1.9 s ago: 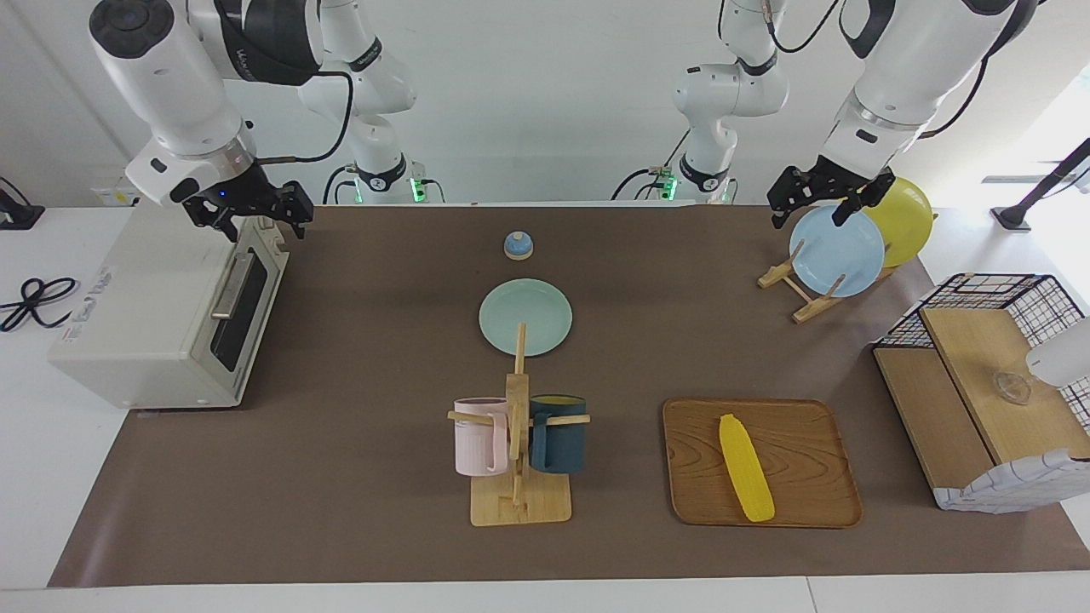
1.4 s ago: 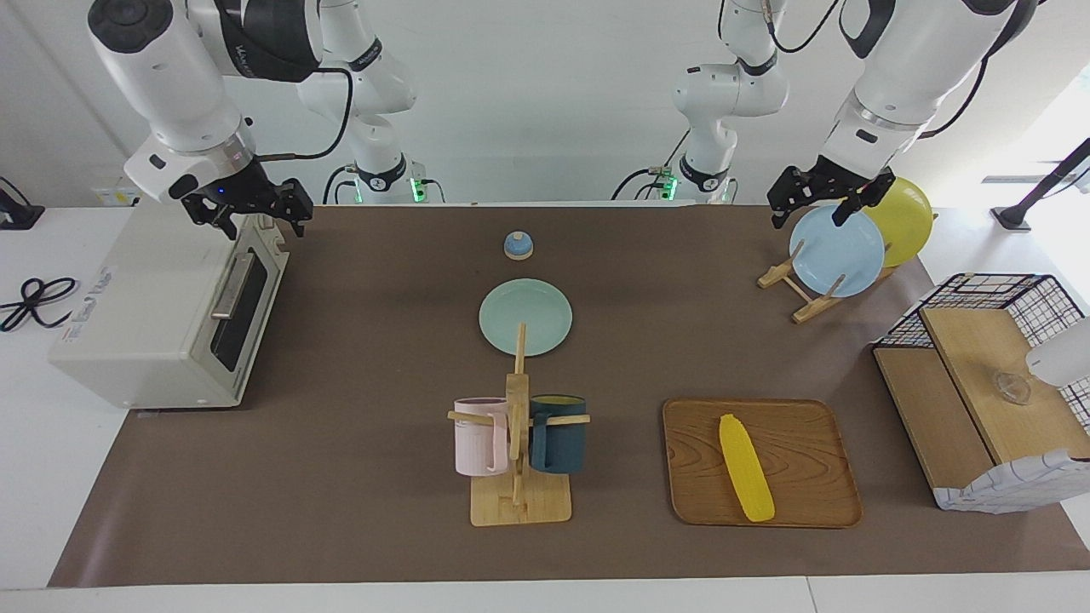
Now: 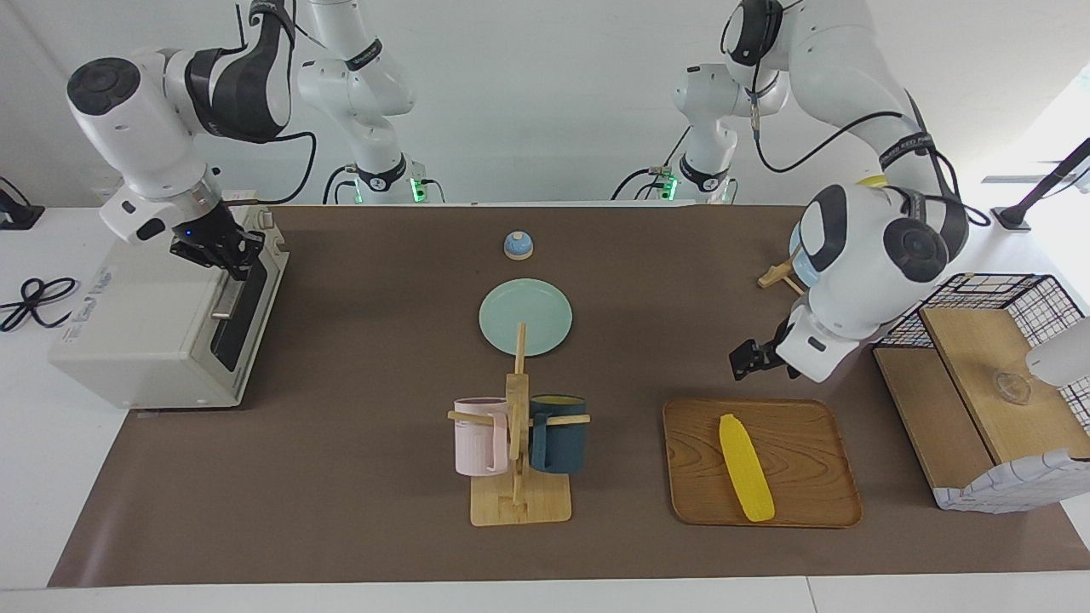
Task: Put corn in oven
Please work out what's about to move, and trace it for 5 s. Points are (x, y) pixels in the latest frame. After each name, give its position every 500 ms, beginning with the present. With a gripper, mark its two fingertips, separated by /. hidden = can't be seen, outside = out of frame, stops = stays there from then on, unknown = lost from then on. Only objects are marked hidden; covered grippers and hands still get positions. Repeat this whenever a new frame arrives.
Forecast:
yellow corn cob: (746, 467) (746, 467) (746, 467) (746, 467) (747, 464) (736, 410) (641, 337) (563, 303) (536, 312) stops
oven door with glass window: (247, 313) (247, 313) (247, 313) (251, 315) (265, 321) (281, 329) (292, 334) stops
robot's left gripper: (743, 374)/(793, 372) (732, 443)/(782, 440) (725, 466)/(773, 463) (727, 474)/(769, 472) (735, 477)/(764, 475) (730, 422)/(760, 418) (614, 320)/(642, 316) (539, 301)/(566, 300) (514, 324)/(539, 324) (511, 325)/(545, 324) (538, 311)/(583, 307)
robot's right gripper: (238, 276)/(242, 276) (231, 282)/(237, 282) (233, 283)/(238, 283) (265, 290)/(270, 290) (304, 307)/(308, 306) (330, 322)/(334, 321) (343, 334)/(346, 333) (345, 346)/(350, 345) (317, 338)/(350, 333) (298, 301)/(351, 290) (348, 289)/(394, 278)

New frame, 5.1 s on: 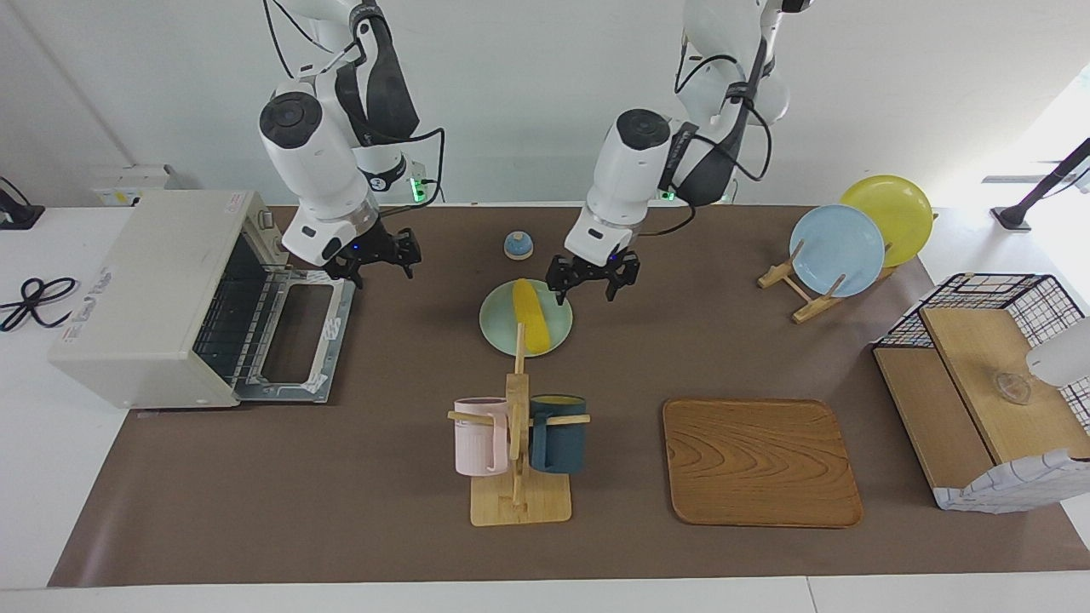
yellow corn cob: (531, 317) (531, 317) (531, 317) (531, 317) (531, 317) (531, 317) (510, 318) (467, 317) (360, 301) (277, 305) (263, 306)
light green plate: (525, 317) (525, 317) (525, 317) (525, 317) (525, 317) (525, 317) (511, 320) (462, 320) (359, 302) (282, 308) (263, 308)
robot's left gripper: (560, 306)/(606, 302) (690, 294)/(740, 290) (775, 267)/(828, 265) (788, 247)/(843, 245) stops
robot's right gripper: (361, 286)/(407, 276) (433, 264)/(477, 258) (516, 257)/(559, 252) (559, 291)/(601, 283) (556, 306)/(582, 301) (557, 309)/(572, 305) (551, 309)/(552, 308) (487, 308)/(488, 308) (403, 285)/(405, 285) (336, 299)/(338, 299) (315, 302)/(316, 302)

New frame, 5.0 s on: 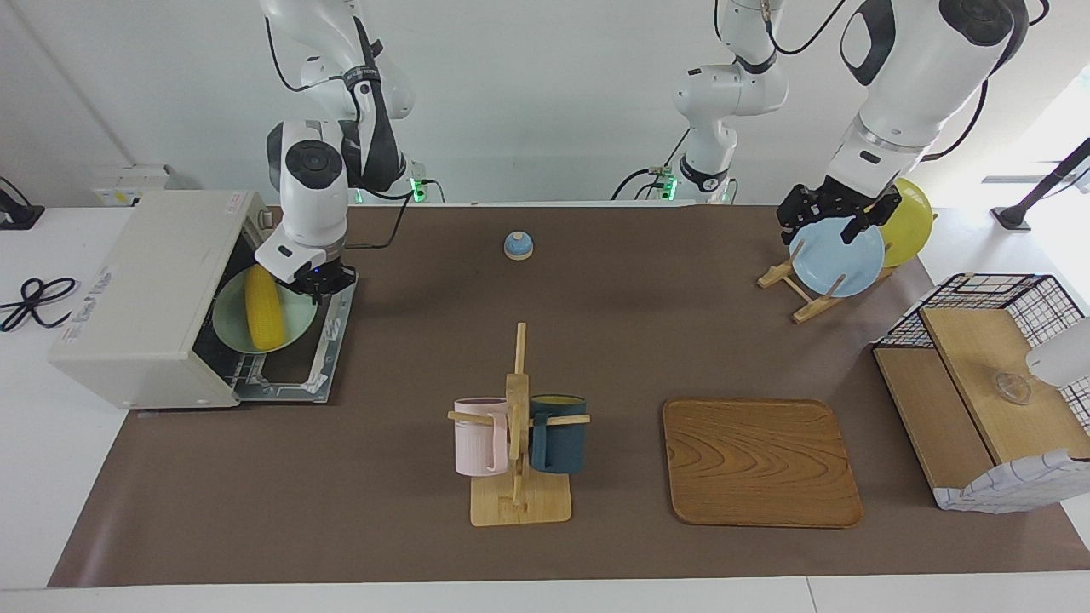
yellow corn cob: (264, 306) (230, 305) (229, 303) (229, 303) (230, 303) (230, 303) (230, 303) (230, 303) (220, 301) (199, 300) hidden
light green plate: (264, 308) (235, 308) (234, 305) (232, 305) (232, 305) (232, 305) (232, 305) (232, 305) (221, 301) (199, 300) hidden
oven door with glass window: (295, 335) (295, 335) (295, 335) (295, 335) (295, 335) (295, 335) (295, 335) (295, 335) (288, 332) (258, 318) (247, 313)
robot's right gripper: (316, 302)/(318, 302) (275, 297)/(277, 297) (264, 296)/(286, 296) (269, 299)/(288, 298) (363, 302)/(364, 302) (363, 304)/(364, 304) (357, 302)/(357, 302) (355, 297)/(355, 298) (340, 288)/(341, 288) (282, 257)/(283, 257) (235, 251)/(235, 251)

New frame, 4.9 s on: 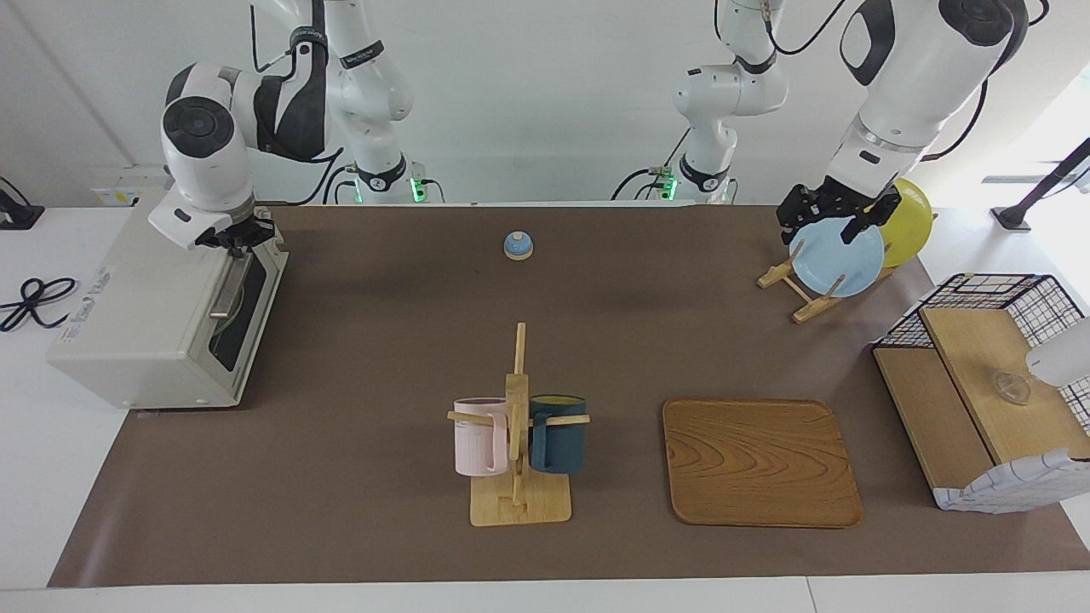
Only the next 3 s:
robot's right gripper: (235, 251)/(235, 251) (244, 255)/(244, 255) (282, 251)/(283, 251) (281, 247)/(302, 244) (278, 231)/(340, 224) (260, 214)/(323, 213) (248, 217)/(311, 216)

